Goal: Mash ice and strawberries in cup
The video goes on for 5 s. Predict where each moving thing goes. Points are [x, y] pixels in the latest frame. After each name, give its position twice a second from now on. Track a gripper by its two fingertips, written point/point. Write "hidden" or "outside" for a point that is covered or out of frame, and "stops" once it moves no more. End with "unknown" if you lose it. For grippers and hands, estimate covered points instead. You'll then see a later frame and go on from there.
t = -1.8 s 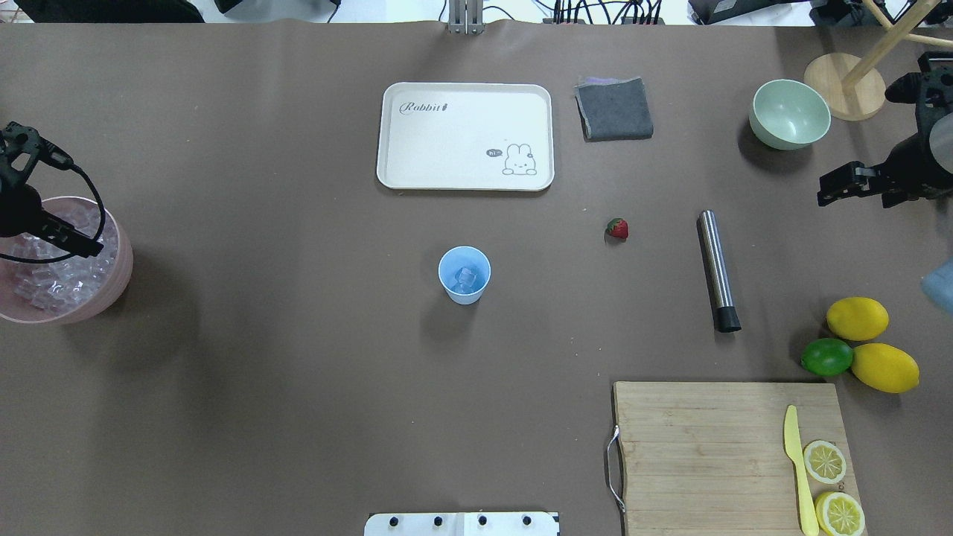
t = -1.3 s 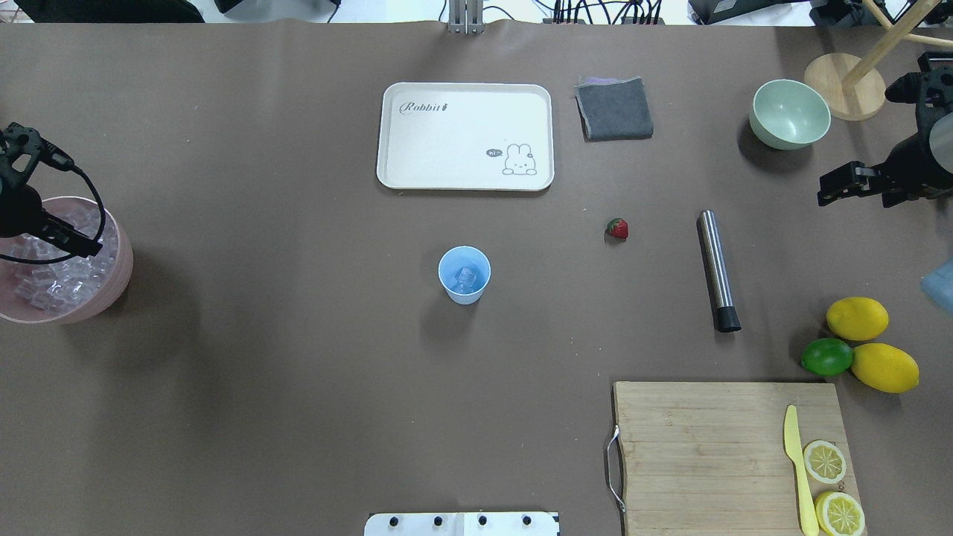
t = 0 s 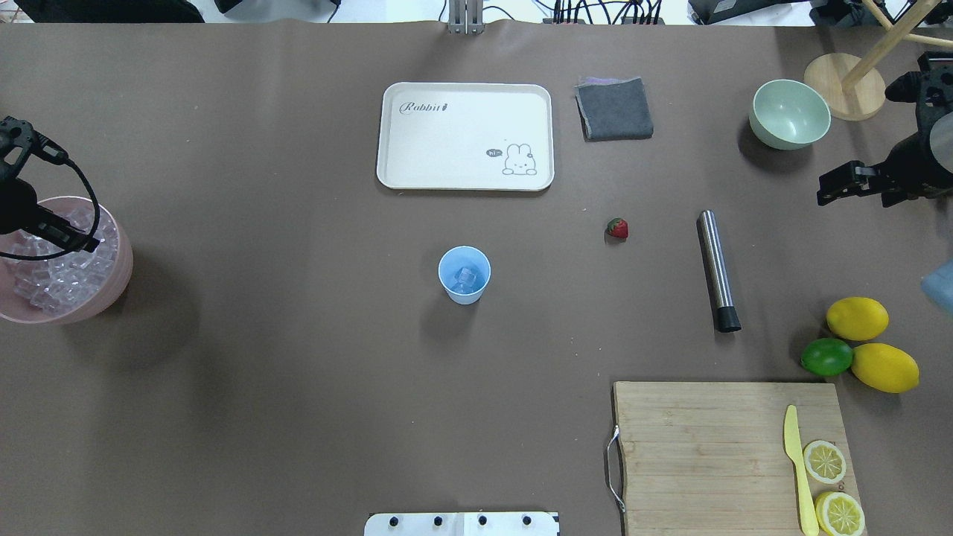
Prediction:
clear ice cube: [91, 253] [93, 232] [137, 194] [266, 205] [400, 239] [436, 243] [459, 250] [460, 266] [460, 277] stops
robot's left gripper: [82, 238]/[94, 246] [84, 217]/[96, 224] [131, 181]/[145, 185] [262, 194]/[277, 197] [398, 231]/[414, 231] [448, 235]/[464, 235] [448, 235]/[465, 235] [451, 247]/[468, 247] [410, 253]/[452, 254] [283, 215]/[343, 238] [67, 183]/[127, 207]
robot's right gripper: [821, 199]/[881, 200] [821, 199]/[881, 200] [821, 200]/[881, 200] [821, 200]/[882, 201] [822, 201]/[882, 202] [822, 199]/[882, 200] [823, 199]/[883, 201] [823, 200]/[883, 202] [816, 194]/[876, 196] [784, 191]/[842, 189] [755, 199]/[812, 198]

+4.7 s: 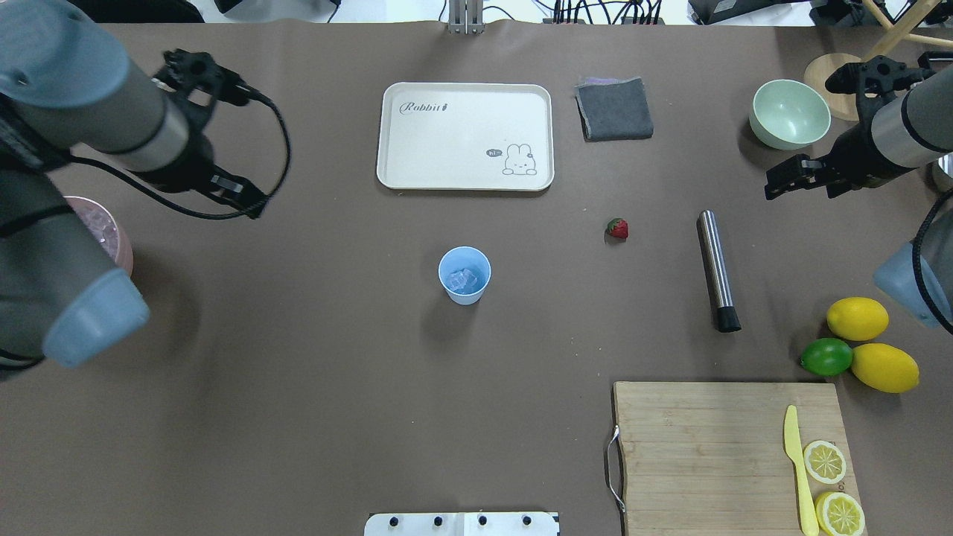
red strawberry: [616, 229] [616, 229] [616, 229] [616, 229] [616, 229] [616, 229] [616, 229] [617, 229] [610, 223] [559, 206] [494, 220]
robot's left gripper: [193, 188]/[253, 214] outside/[17, 202] outside outside outside outside outside stops
robot's right gripper: [769, 194]/[826, 191] [736, 202]/[793, 202] [699, 211]/[756, 213] [648, 220]/[703, 220] [602, 223]/[654, 223] [595, 231]/[643, 230] [601, 231]/[640, 230] [604, 228]/[638, 227] [602, 222]/[620, 222] [555, 196]/[573, 196] [478, 213]/[499, 215]

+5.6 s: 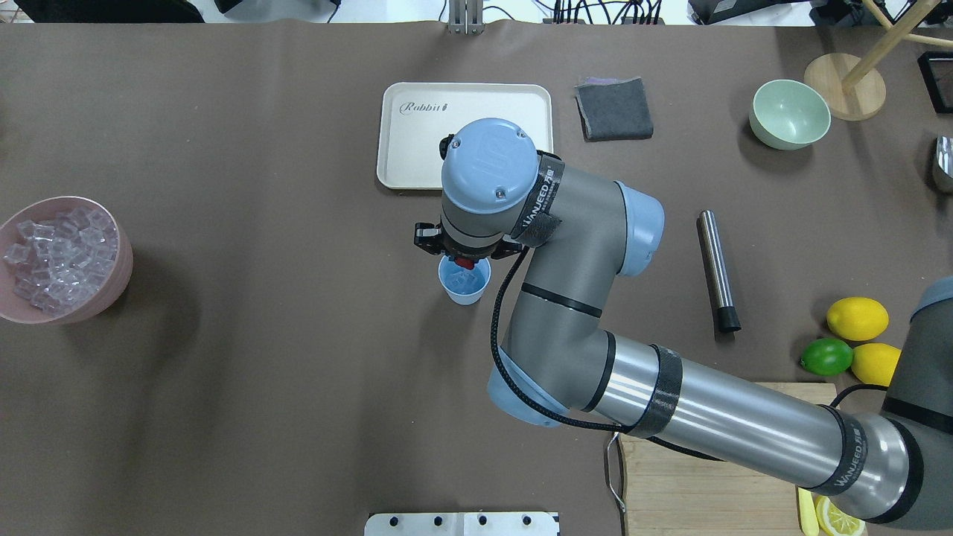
red strawberry: [463, 261] [467, 281] stops
robot's right gripper: [453, 255]/[474, 256] [432, 263]/[481, 266] [448, 239]/[509, 246] [539, 196]/[600, 199] [636, 188]/[694, 188] [678, 216]/[731, 213] [685, 232]/[737, 229] [687, 239]/[736, 236] [691, 245]/[731, 243] [697, 248]/[729, 246] [691, 241]/[707, 239]

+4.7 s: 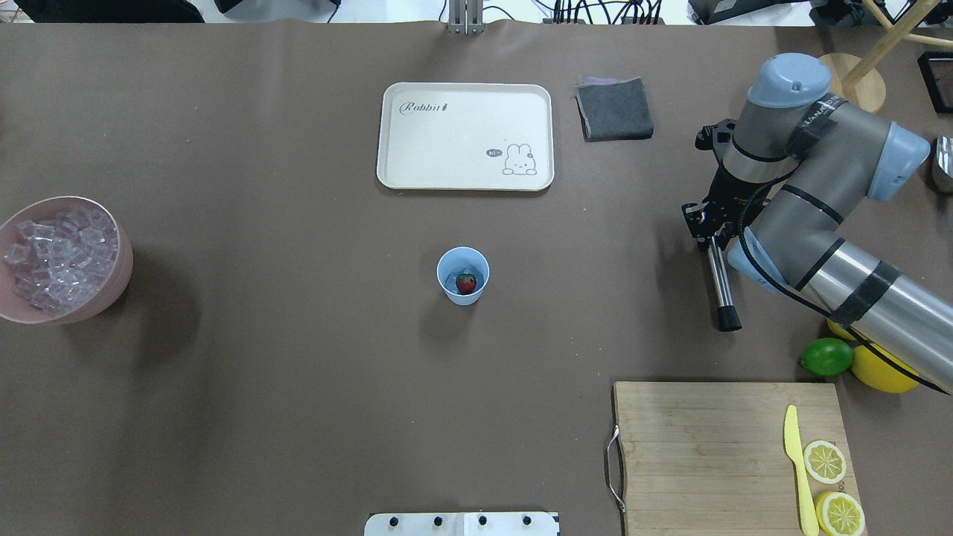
steel muddler with black tip: [719, 271] [703, 256] [686, 240] [645, 200] [587, 191] [516, 194] [491, 213] [467, 232] [451, 237] [444, 224] [452, 233]
robot's right gripper: [701, 248]/[717, 247] [680, 228]/[696, 227] [659, 210]/[675, 206] [624, 175]/[641, 169] [563, 166]/[581, 157] [476, 182]/[496, 171] [441, 196]/[460, 185] [432, 225]/[448, 213] [440, 237]/[455, 225] [418, 213]/[436, 199] [431, 219]/[447, 206]

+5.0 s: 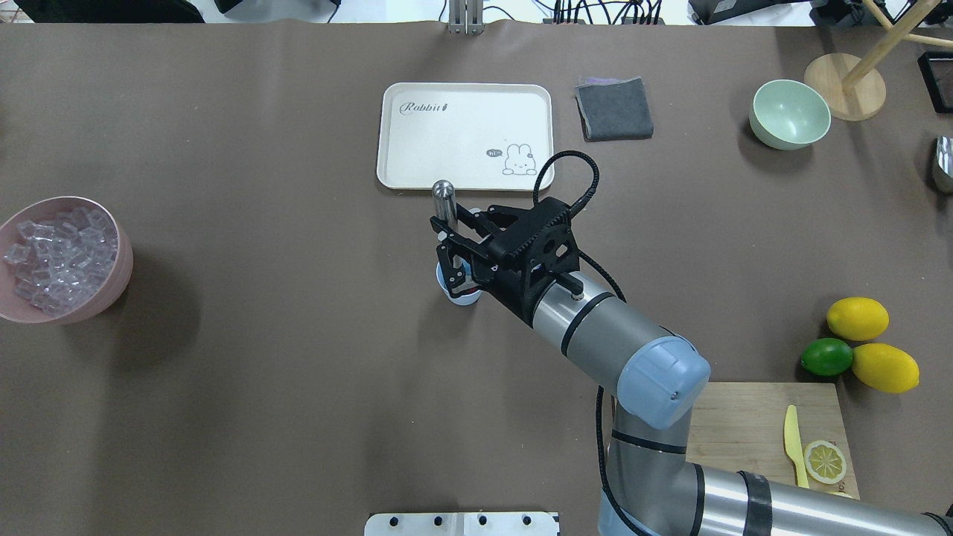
steel muddler with black tip: [453, 234] [462, 239] [456, 226] [501, 219] [546, 213] [632, 232] [701, 249] [736, 255] [753, 260] [760, 260] [762, 257]
robot's right gripper: [432, 219]/[448, 207] [448, 229]/[463, 217] [435, 207]/[451, 195] [431, 193]/[449, 183] [510, 184]/[531, 178] [627, 181]/[648, 179] [675, 226]/[696, 227] [715, 230]/[734, 229] [733, 238]/[750, 236] [741, 238]/[757, 237] [745, 233]/[762, 232]

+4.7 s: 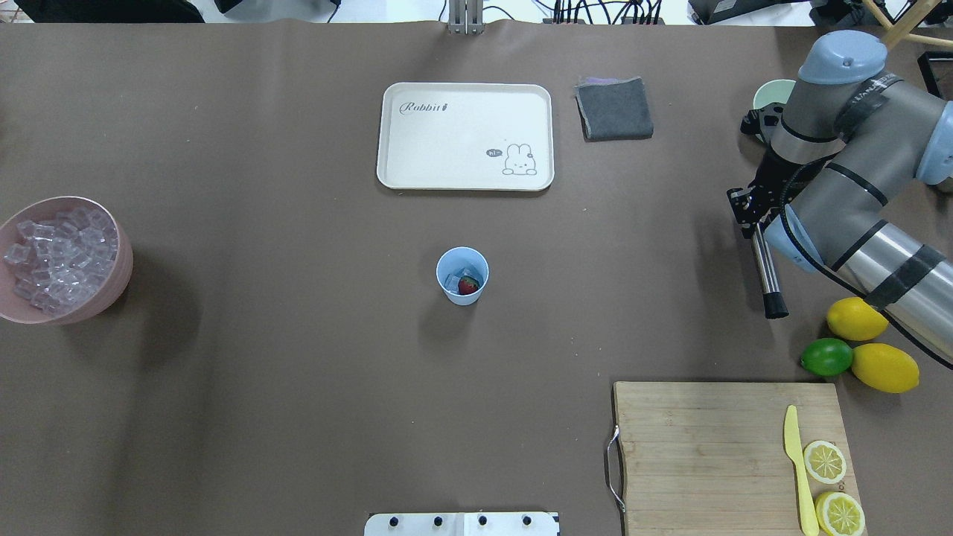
robot's right gripper: [745, 235]/[761, 234] [744, 233]/[760, 232] [739, 234]/[755, 233] [718, 226]/[764, 223] [717, 177]/[772, 175] [803, 117]/[861, 109] outside outside outside outside outside

